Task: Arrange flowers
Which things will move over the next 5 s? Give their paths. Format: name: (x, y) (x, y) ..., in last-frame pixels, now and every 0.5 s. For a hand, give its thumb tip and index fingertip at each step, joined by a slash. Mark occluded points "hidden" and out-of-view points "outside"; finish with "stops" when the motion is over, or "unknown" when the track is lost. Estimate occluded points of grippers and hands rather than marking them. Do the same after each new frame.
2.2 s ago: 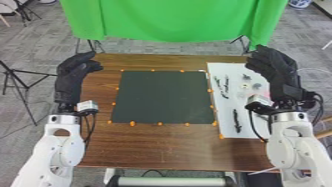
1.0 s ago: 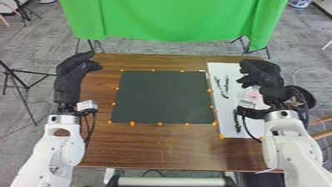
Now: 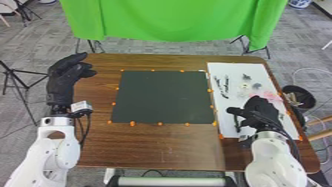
slender green leafy sprig: (237, 121) (237, 121) (237, 121) (238, 121) (238, 121) (234, 112) (205, 98) (167, 88) (148, 94) (142, 102) (140, 105)
left black-gloved robot hand: (96, 73)/(87, 54) (95, 74)/(87, 56) (96, 74)/(87, 56) (98, 76)/(88, 58) (99, 77)/(88, 59) (98, 77)/(88, 59) (80, 77)/(71, 62) (72, 80)/(66, 70) (78, 82)/(74, 74) (86, 81)/(84, 72) (93, 79)/(91, 71)
right black-gloved robot hand: (241, 125)/(227, 110) (238, 130)/(228, 122) (236, 130)/(231, 123) (236, 130)/(234, 124) (236, 132)/(234, 125) (235, 123)/(232, 115) (208, 108)/(204, 101) (172, 97)/(167, 91) (153, 102)/(149, 97) (147, 111)/(143, 106) (145, 113)/(141, 109)

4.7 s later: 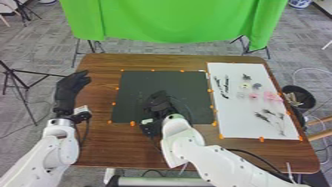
left black-gloved robot hand: (90, 79)/(88, 71) (95, 79)/(92, 71) (100, 79)/(97, 71) (99, 80)/(96, 72) (98, 81)/(94, 73) (97, 83)/(93, 74) (98, 82)/(94, 74) (99, 82)/(95, 74) stops
right black-gloved robot hand: (145, 113)/(142, 108) (145, 114)/(141, 109) (144, 115)/(140, 111) (145, 116)/(140, 112) (147, 118)/(140, 113) (149, 119)/(140, 114) (149, 119)/(140, 114) (149, 118)/(137, 113) (150, 114)/(133, 106) (150, 112)/(132, 102) (152, 108)/(136, 96)

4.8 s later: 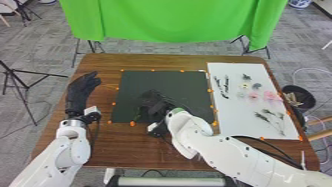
branched green stem with buds: (272, 121) (272, 121) (272, 121) (272, 121) (272, 121) (272, 121) (272, 121) (272, 121) (276, 118) (250, 109) (204, 98)
left black-gloved robot hand: (101, 81)/(96, 72) (99, 81)/(95, 73) (91, 84)/(86, 76) (85, 87)/(80, 79) (86, 87)/(80, 79) (86, 88)/(81, 80) (88, 89)/(82, 80) (89, 89)/(84, 80) stops
right black-gloved robot hand: (149, 113)/(134, 102) (157, 100)/(138, 85) (235, 87)/(212, 70) (291, 86)/(268, 70) (289, 106)/(272, 95) (287, 126)/(275, 119) (287, 127)/(273, 118) (284, 127)/(267, 118) (283, 124)/(270, 115) (257, 115)/(246, 107) (213, 104)/(201, 98)

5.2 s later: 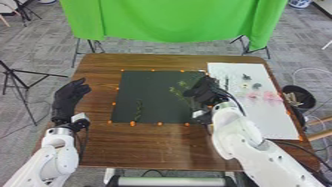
branched green stem with buds: (186, 94) (169, 98) (163, 103) (159, 109) stops
right black-gloved robot hand: (195, 100)/(183, 94) (175, 105)/(165, 97) (170, 111)/(161, 103) (167, 113)/(159, 103) (165, 119)/(157, 109) (163, 128)/(156, 119) (161, 134)/(155, 126) (159, 131)/(153, 122) (157, 127)/(151, 117) (169, 117)/(161, 103) (216, 89)/(198, 74)

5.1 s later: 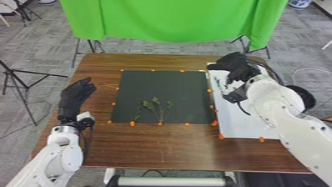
dark green forked sprig: (223, 87) (223, 87) (223, 87) (223, 87) (223, 87) (216, 91) (210, 94) (206, 97) stops
left black-gloved robot hand: (96, 88)/(91, 78) (91, 91)/(83, 75) (90, 92)/(82, 80) (93, 93)/(85, 81) stops
right black-gloved robot hand: (228, 82)/(207, 67) (225, 89)/(206, 83) (222, 91)/(207, 85) (223, 94)/(212, 89) (222, 94)/(217, 91) (219, 96)/(213, 91) (215, 98)/(209, 92) (212, 95)/(203, 87) (216, 87)/(201, 78) (210, 99)/(200, 87) (211, 99)/(202, 84)

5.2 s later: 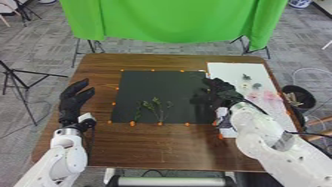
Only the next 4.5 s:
dark green forked sprig: (206, 97) (207, 97) (210, 96) (213, 94) (210, 87) (196, 91) (188, 103) (187, 109) stops
right black-gloved robot hand: (212, 98)/(203, 81) (217, 109)/(207, 101) (216, 107)/(210, 100) (217, 105)/(211, 97) (213, 100)/(205, 91) (198, 102)/(192, 95) (190, 113)/(184, 106) (190, 119)/(184, 113) stops

